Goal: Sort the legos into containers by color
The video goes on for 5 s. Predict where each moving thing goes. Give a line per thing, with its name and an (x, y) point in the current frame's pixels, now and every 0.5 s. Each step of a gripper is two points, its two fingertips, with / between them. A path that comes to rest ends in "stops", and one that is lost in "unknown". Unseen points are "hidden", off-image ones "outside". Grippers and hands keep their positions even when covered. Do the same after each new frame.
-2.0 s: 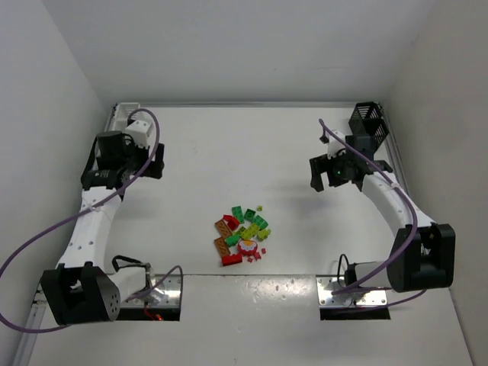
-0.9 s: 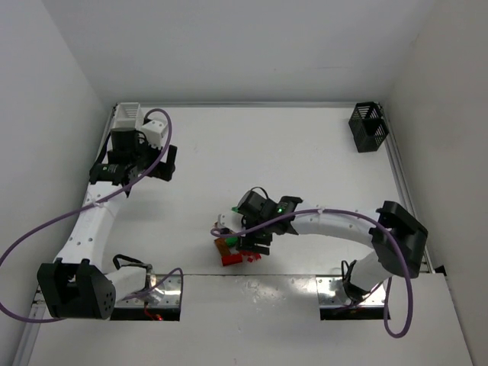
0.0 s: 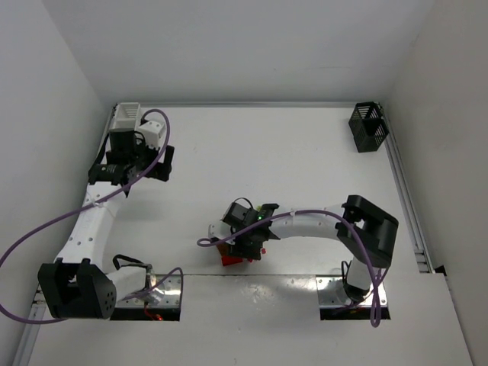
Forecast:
red rounded lego with flower print: hidden hidden (291, 159) (334, 136) (370, 122) (374, 130) hidden hidden hidden hidden hidden
robot's left gripper: (144, 160)/(170, 168) (144, 163)/(170, 172) (145, 158)/(171, 166) (146, 154)/(172, 161) (148, 155)/(173, 161) (148, 155)/(174, 161) (162, 158)/(184, 172) (210, 194)/(221, 213) (234, 224)/(239, 239) (230, 228)/(235, 244) (233, 235)/(235, 242)
robot's right gripper: (249, 256)/(249, 240) (248, 248)/(249, 236) (290, 165)/(298, 158) (357, 117)/(368, 115) (368, 119)/(379, 117) (370, 127)/(385, 125) (336, 148)/(347, 143) (307, 176)/(317, 170) (308, 175)/(319, 171) stops

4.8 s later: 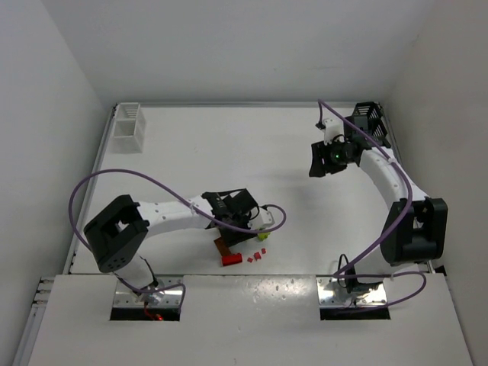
green lego brick: hidden hidden hidden (112, 130) (118, 128) (125, 130) hidden hidden hidden hidden hidden
long red lego brick: (232, 259) (232, 259) (232, 259) (232, 259) (232, 259) (232, 259) (232, 259) (232, 259) (232, 259) (232, 259) (254, 221)
robot's left gripper: (232, 232)/(235, 244) (233, 235)/(234, 241) (218, 171)/(222, 176) (117, 128)/(123, 128) (118, 125)/(123, 124) (123, 123)/(132, 122) (115, 122)/(128, 120) (94, 130)/(117, 127) (96, 139)/(122, 137) (100, 145)/(125, 143) (103, 147)/(127, 145)
robot's right gripper: (310, 174)/(321, 171) (312, 175)/(323, 172) (309, 180)/(319, 176) (295, 182)/(304, 177) (292, 185)/(301, 180) (289, 188)/(297, 183) (263, 213)/(269, 202) (243, 264)/(242, 246) (240, 265)/(239, 247) (239, 265)/(238, 251) (242, 244)/(242, 239)

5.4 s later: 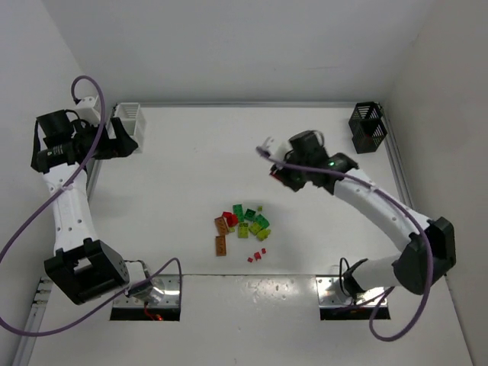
long red lego brick: (279, 176) (369, 122) (372, 117) (373, 127) hidden hidden hidden hidden hidden hidden hidden
robot's left gripper: (114, 145)/(137, 144) (128, 146)/(150, 143) (129, 147)/(151, 144) (135, 146)/(157, 145) (181, 166)/(198, 179) (224, 197)/(233, 215) (246, 197)/(254, 211) (249, 204)/(258, 216) (251, 207)/(261, 219) (252, 210)/(258, 217) (251, 210)/(253, 212)
robot's right gripper: (284, 183)/(287, 177) (372, 131)/(378, 129) (375, 126)/(380, 124) (373, 129)/(387, 125) (354, 139)/(369, 136) (334, 167)/(348, 167) stops

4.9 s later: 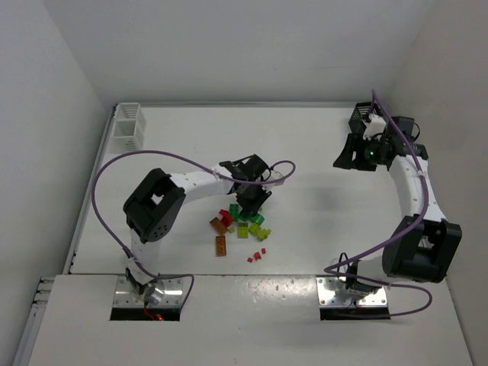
green rectangular lego brick: (257, 218) (255, 213) (255, 213) (255, 213) (255, 213) (255, 213) (249, 193) (189, 139) (134, 120) (122, 127) (125, 130)
robot's left gripper: (252, 211)/(255, 214) (244, 197)/(249, 202) (251, 201)/(258, 216) (249, 202)/(256, 217) (250, 204)/(256, 218) (255, 210)/(258, 219) (246, 203)/(249, 212) (173, 129)/(181, 134) (120, 128)/(129, 129) (115, 122)/(124, 123) (115, 125)/(130, 126)
robot's right gripper: (335, 164)/(348, 165) (334, 165)/(348, 167) (334, 166)/(348, 167) (334, 166)/(348, 167) (334, 167)/(348, 168) (334, 167)/(348, 168) (334, 167)/(347, 168) (331, 167)/(344, 168) (319, 169)/(331, 169) (312, 173)/(324, 171) (301, 177)/(312, 173)

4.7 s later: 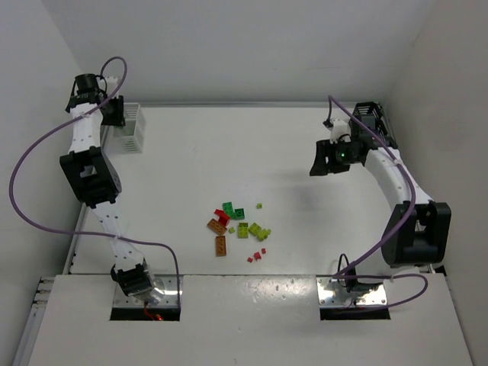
green rectangular lego brick: (122, 127) (126, 133) (128, 137) (128, 137) hidden hidden hidden hidden hidden hidden hidden
red sloped lego brick: (224, 220) (224, 220) (224, 220) (224, 220) (224, 220) (227, 219) (256, 188) (307, 146) (355, 130) (374, 125) (372, 129)
robot's left gripper: (116, 124)/(125, 124) (117, 127)/(132, 127) (105, 130)/(123, 127) (113, 141)/(131, 139) (118, 147)/(136, 143) (119, 146)/(136, 143) (130, 143)/(148, 141) (163, 135)/(181, 137) (170, 136)/(188, 138) stops
robot's right gripper: (310, 173)/(322, 171) (292, 178)/(302, 173) (236, 207)/(241, 196) (219, 214)/(224, 205) (221, 221)/(227, 212) (223, 220)/(226, 216) (242, 189)/(245, 185) (337, 134)/(342, 133) (373, 121)/(378, 121) (377, 121)/(382, 120) (372, 124)/(384, 122)

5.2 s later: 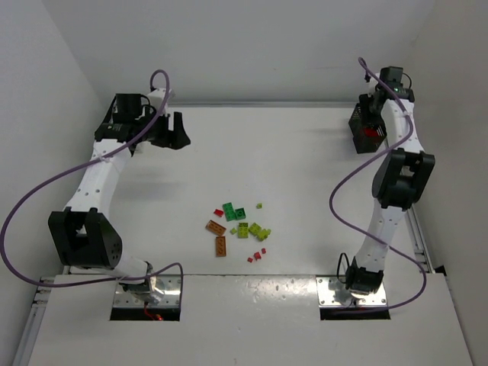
robot's left gripper: (173, 136)/(191, 141) (205, 185)/(216, 198) (211, 189)/(222, 204) (225, 199)/(233, 216) (237, 203)/(243, 221) (241, 206)/(245, 224) (235, 193)/(241, 211) (237, 194)/(245, 210) (237, 200)/(244, 216) (236, 207)/(241, 220) (237, 201)/(241, 208)
robot's right gripper: (366, 125)/(378, 124) (341, 168)/(351, 166) (335, 181)/(344, 179) (333, 187)/(342, 185) (329, 183)/(338, 182) (328, 183)/(337, 182) stops

